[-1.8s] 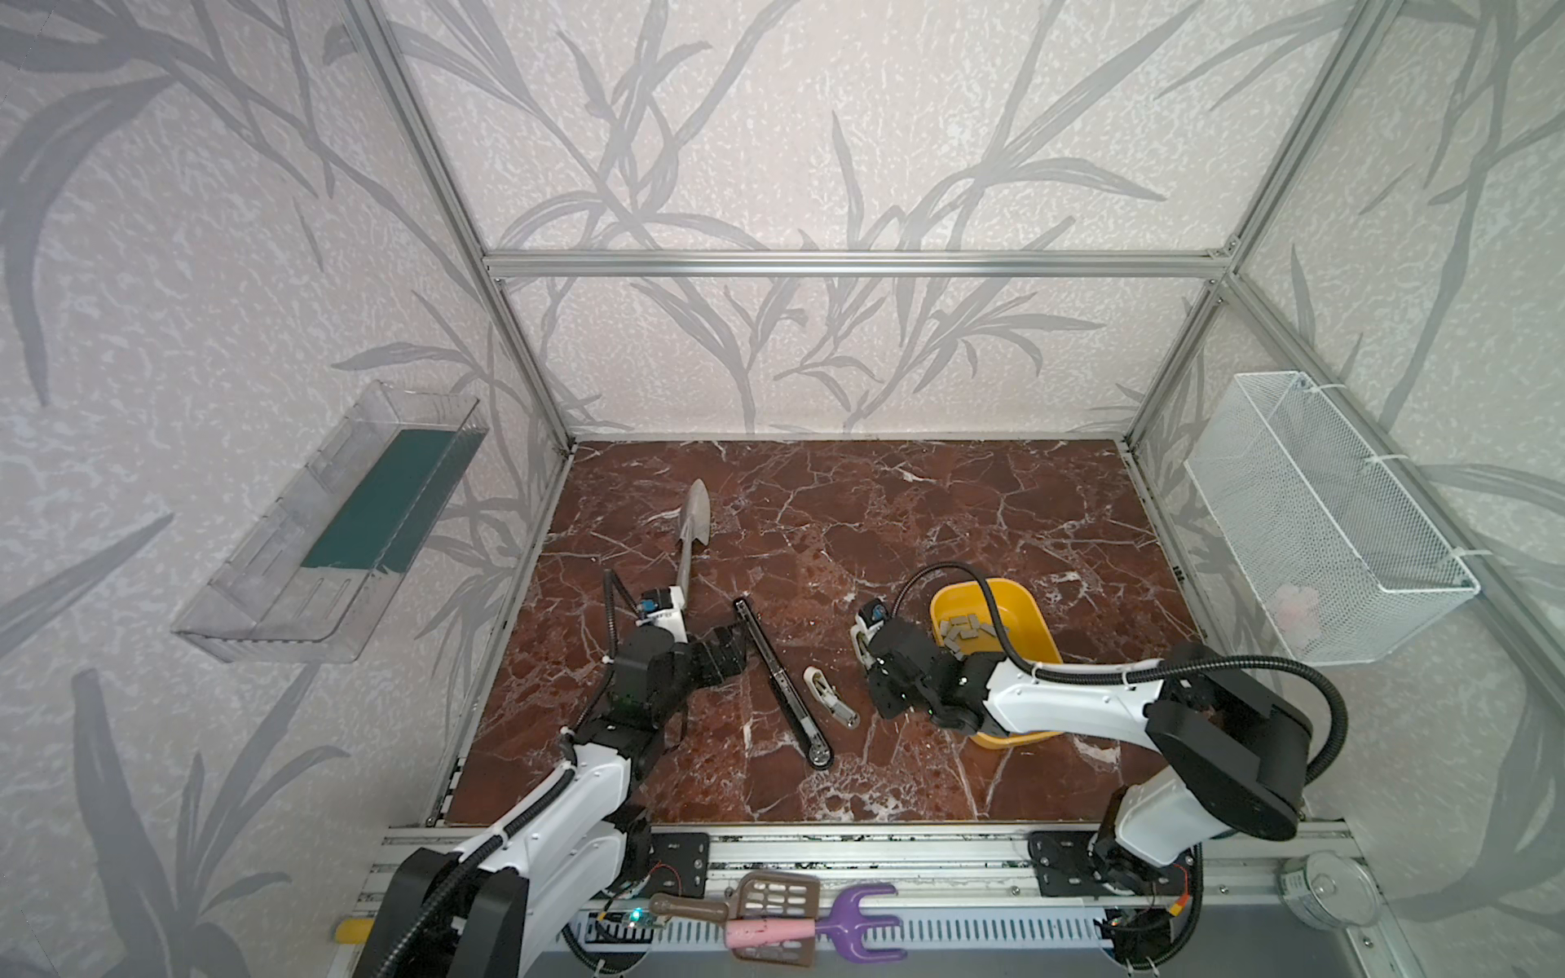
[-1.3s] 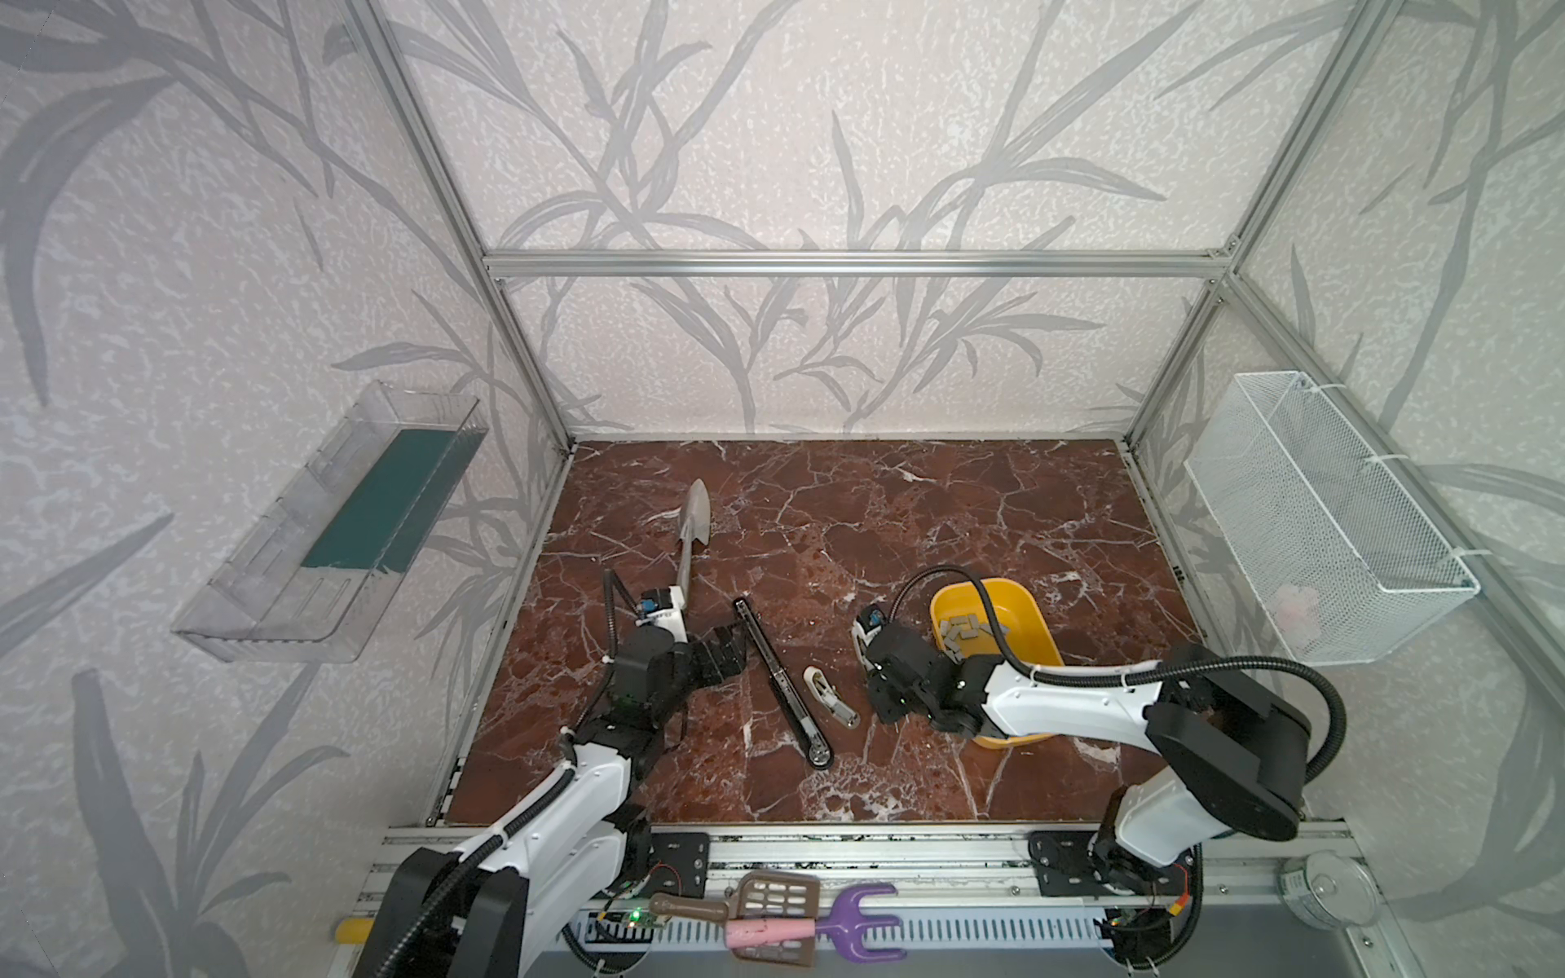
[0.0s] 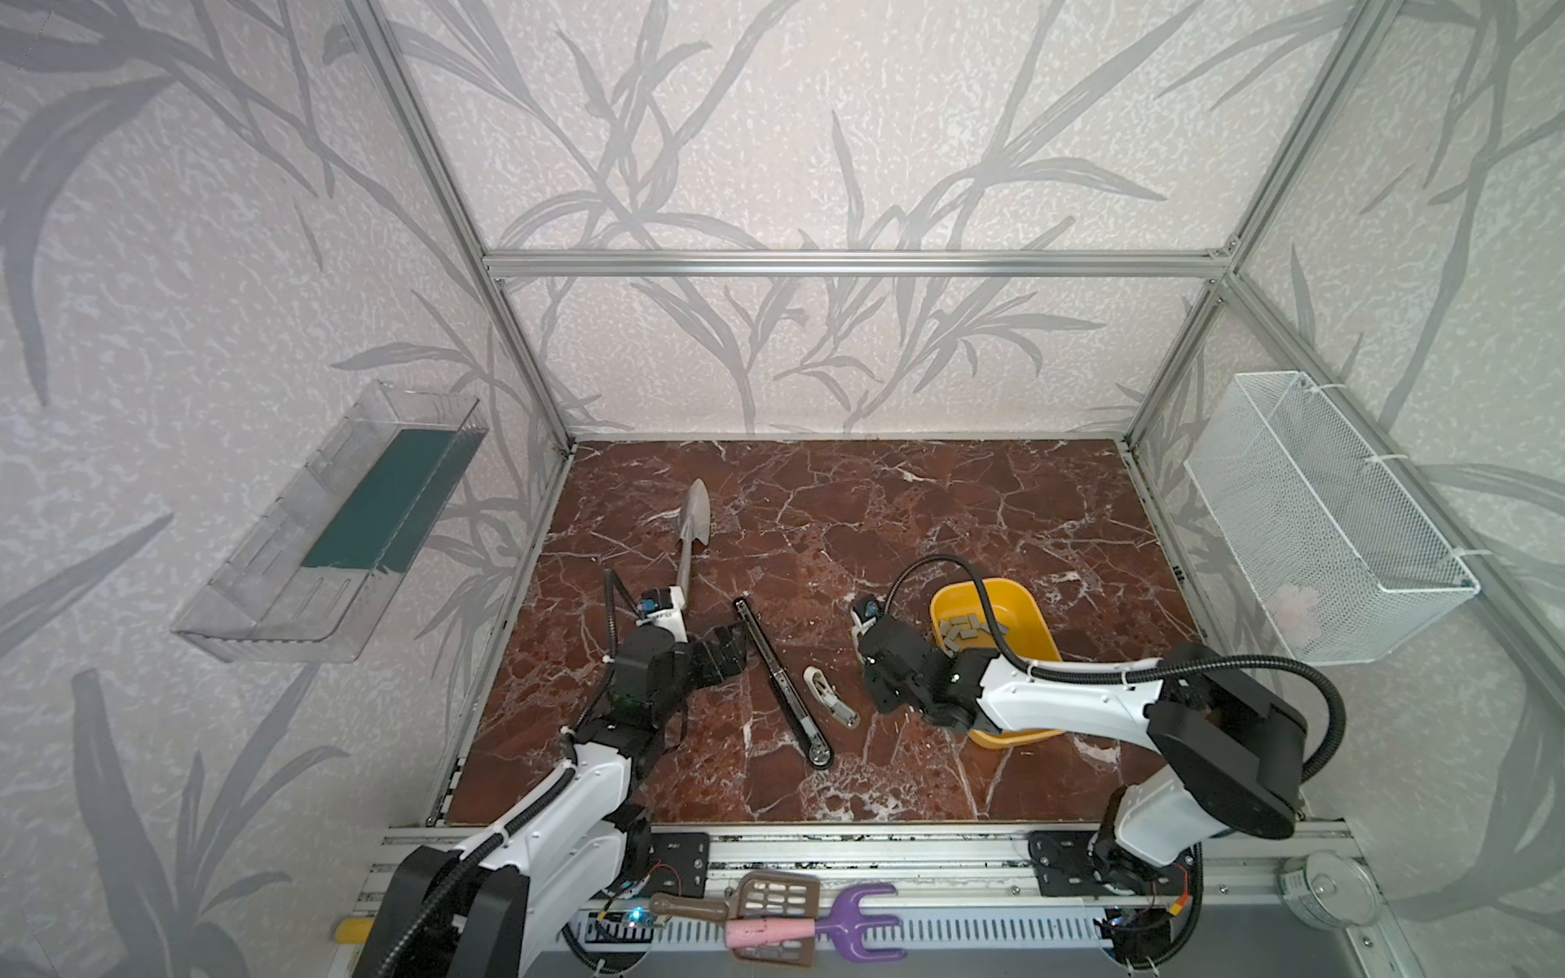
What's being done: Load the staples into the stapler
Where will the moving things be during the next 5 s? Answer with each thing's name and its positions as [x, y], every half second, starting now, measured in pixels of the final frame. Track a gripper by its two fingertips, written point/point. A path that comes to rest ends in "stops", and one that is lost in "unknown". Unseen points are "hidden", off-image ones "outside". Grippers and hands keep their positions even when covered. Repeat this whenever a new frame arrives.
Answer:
robot's left gripper: [695, 636]/[745, 625] [695, 636]/[745, 625] [695, 636]/[745, 625] [675, 627]/[724, 608] [636, 656]/[679, 613] [676, 627]/[724, 594] [682, 635]/[734, 611] [680, 636]/[732, 615] [682, 637]/[734, 616] [685, 634]/[737, 615] [695, 658]/[743, 634]
robot's right gripper: [870, 665]/[882, 658] [875, 670]/[886, 664] [884, 672]/[895, 666] [844, 700]/[865, 681] [809, 740]/[833, 712] [813, 763]/[835, 735] [797, 755]/[814, 736] [801, 744]/[814, 730] stops

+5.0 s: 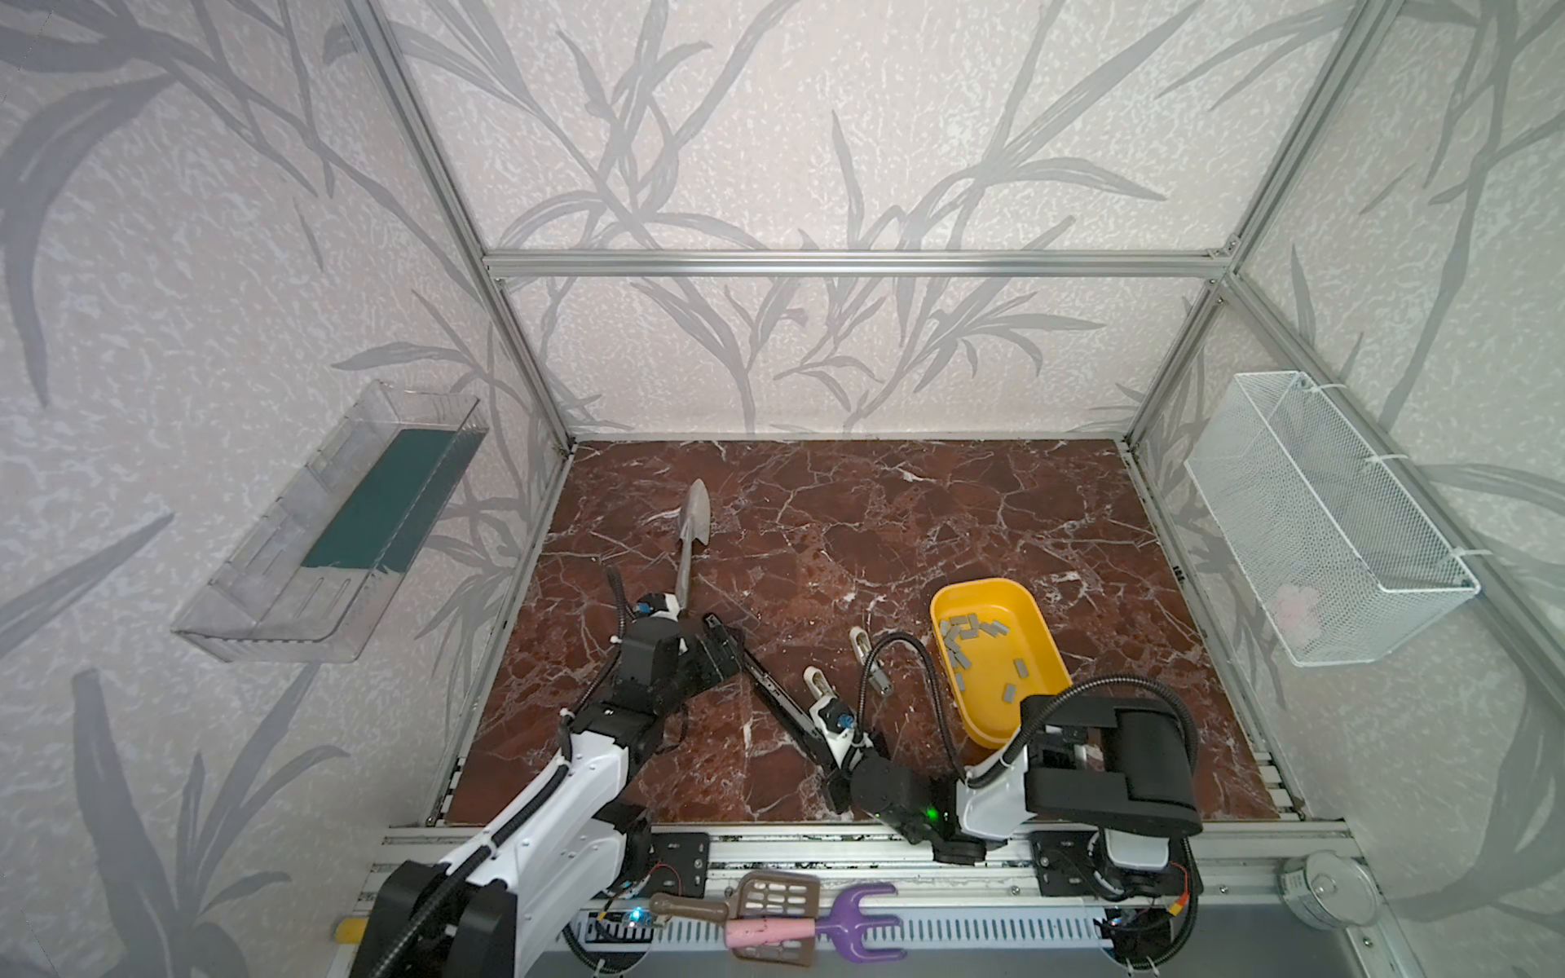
long black stapler: [773, 692] [773, 692] [775, 689] [776, 694] [781, 703] [787, 714] [791, 721] stops
robot's left gripper: [695, 658]/[743, 634] [725, 652]/[764, 624] [750, 618]/[781, 595] [740, 624]/[770, 611] [757, 632]/[790, 633] [765, 653]/[802, 664] [770, 666]/[817, 694] [780, 672]/[826, 712] [775, 658]/[822, 703] [730, 658]/[788, 677] [717, 665]/[777, 675]

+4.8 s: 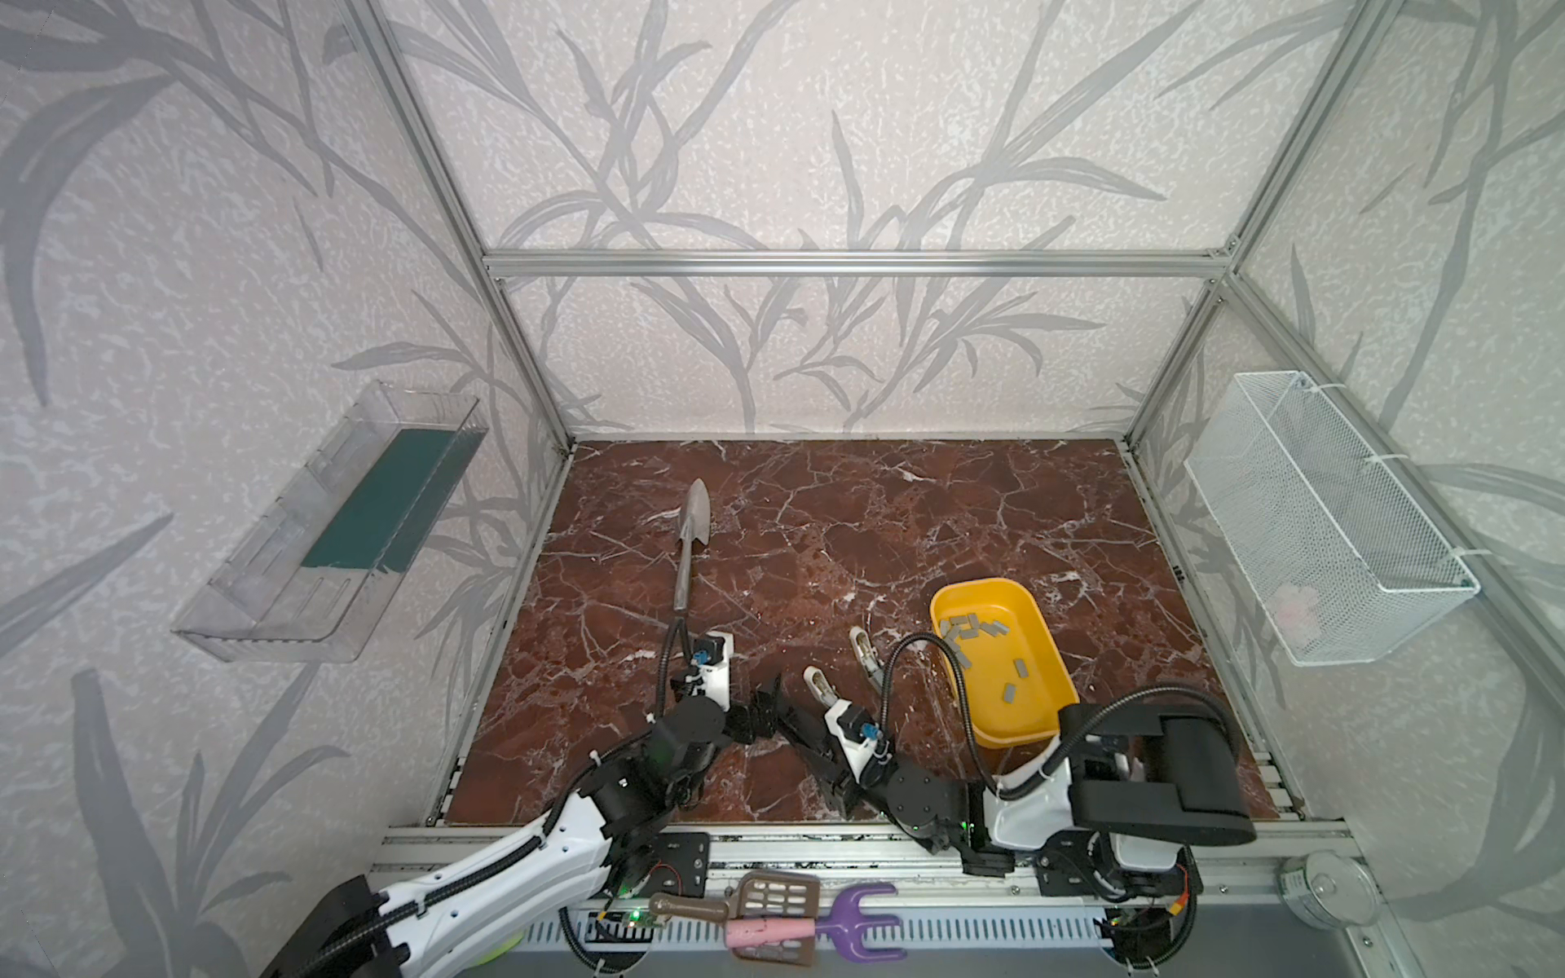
long black stapler: [792, 729] [792, 729] [792, 729] [792, 729] [791, 729] [790, 729] [790, 729] [765, 702] [753, 677] stops
robot's left gripper: [719, 663]/[778, 674] [714, 668]/[775, 677] [722, 667]/[781, 676] [738, 667]/[796, 678] [717, 643]/[778, 644] [669, 642]/[731, 627] [662, 646]/[724, 627] [649, 648]/[711, 626] [654, 645]/[717, 625] [701, 627]/[759, 620] [760, 636]/[815, 646]
robot's right gripper: [797, 747]/[822, 719] [797, 724]/[804, 717] [799, 728]/[803, 724] [798, 729]/[803, 726] [778, 746]/[809, 720] [793, 752]/[831, 716] [800, 745]/[830, 718] [772, 717]/[787, 707] [749, 705]/[785, 686] [811, 724]/[852, 688] [840, 745]/[877, 708]

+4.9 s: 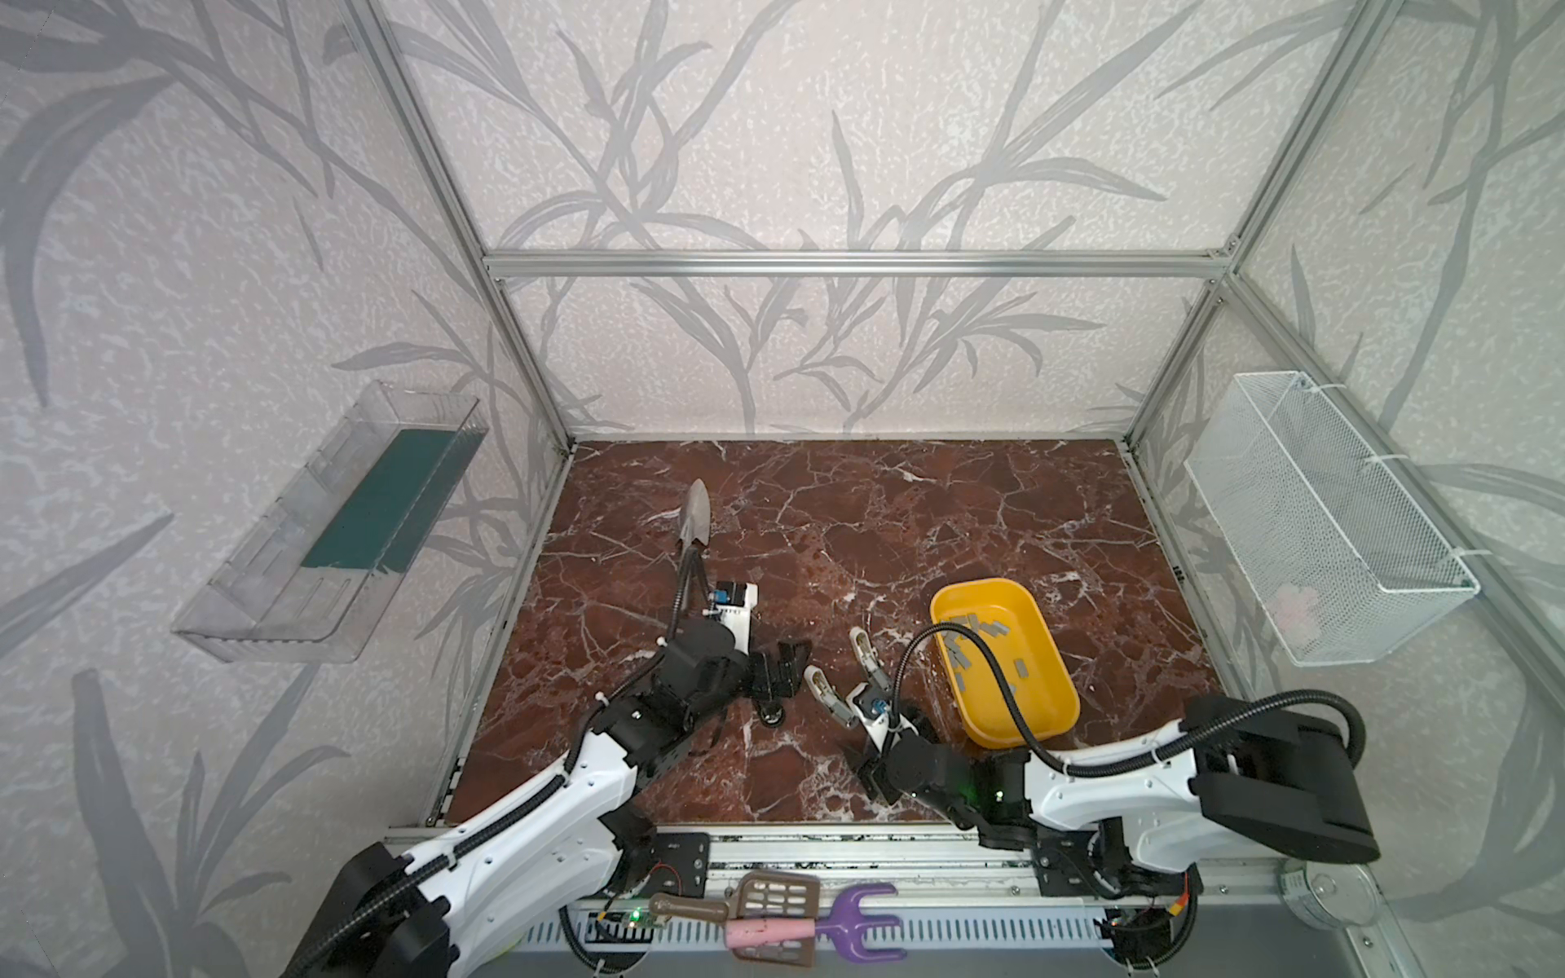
robot's left gripper: [755, 636]/[809, 644] [758, 624]/[813, 635] [754, 626]/[810, 637] [756, 629]/[811, 640] [762, 632]/[817, 642] [769, 639]/[821, 647] [777, 640]/[825, 648] [794, 650]/[832, 659] [813, 650]/[839, 657] [826, 664]/[847, 675] [833, 668]/[854, 682]
robot's right gripper: [841, 744]/[878, 706] [841, 752]/[877, 716] [829, 746]/[865, 713] [829, 738]/[856, 713] [829, 729]/[846, 714] [830, 725]/[843, 713] [832, 718]/[845, 708] [827, 709]/[841, 700] stops

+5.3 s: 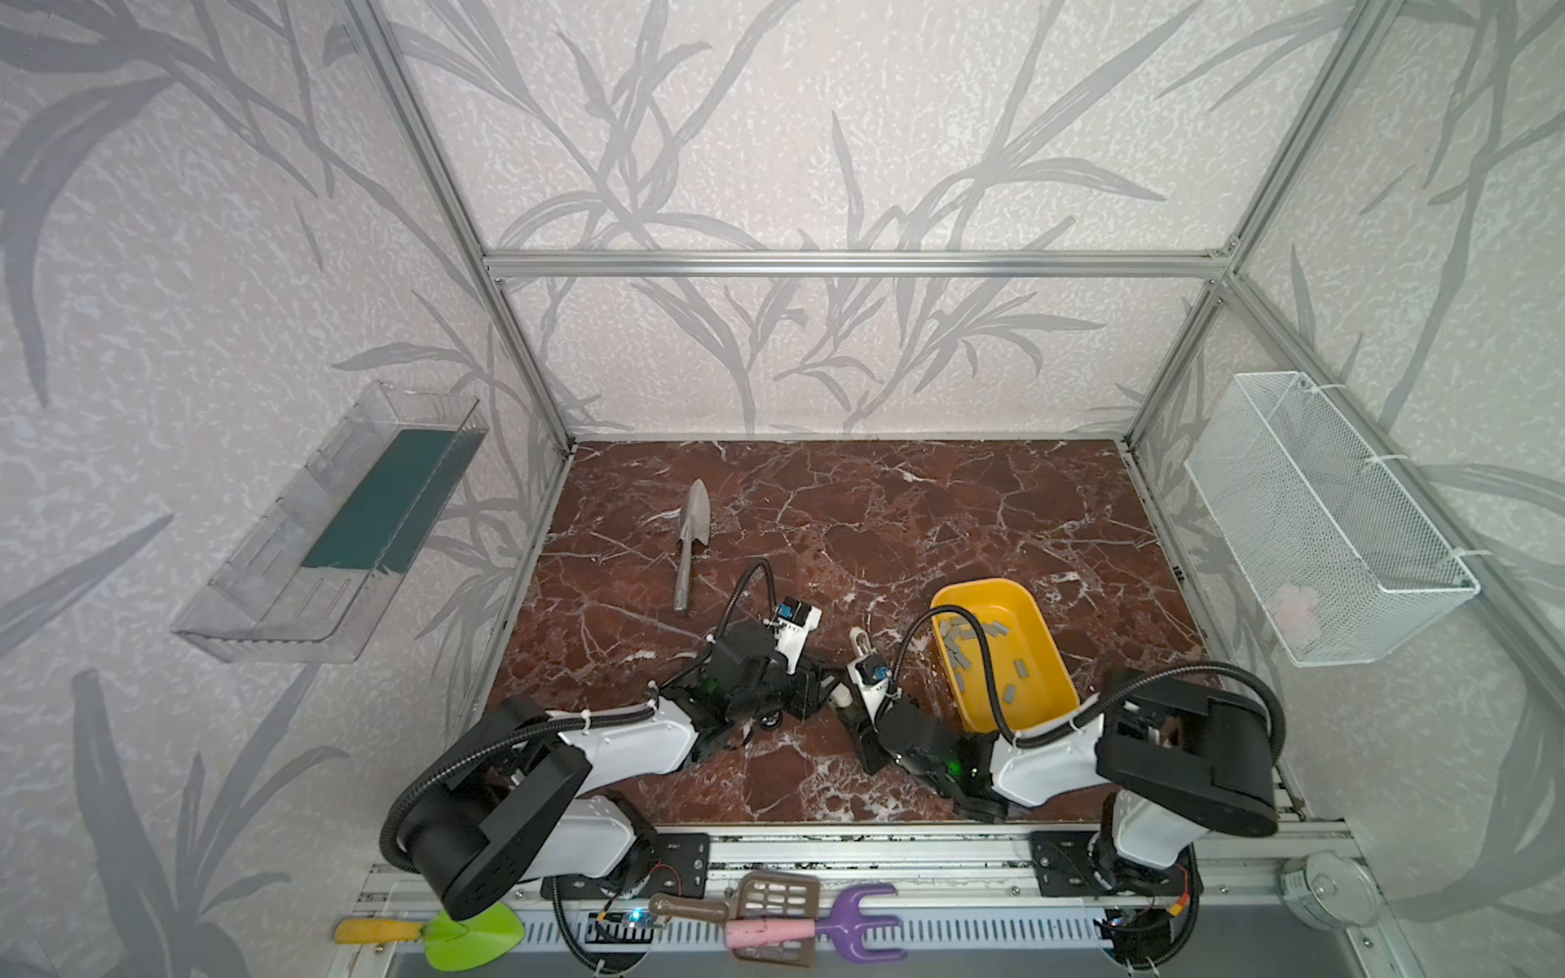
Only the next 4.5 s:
robot's left gripper: [825, 663]/[844, 674] [821, 661]/[838, 670] [822, 662]/[836, 669] [824, 662]/[837, 669] [824, 662]/[837, 670] [824, 662]/[837, 670] [823, 663]/[836, 671] [800, 644]/[820, 652] [775, 609]/[824, 628] [775, 615]/[825, 633]
robot's right gripper: [838, 710]/[857, 697] [848, 693]/[856, 688] [839, 695]/[845, 691] [837, 697]/[841, 694] [831, 698]/[835, 695] [827, 696]/[831, 694] [825, 694]/[830, 691] [824, 674]/[836, 665] [884, 703]/[910, 688] [872, 699]/[906, 683]

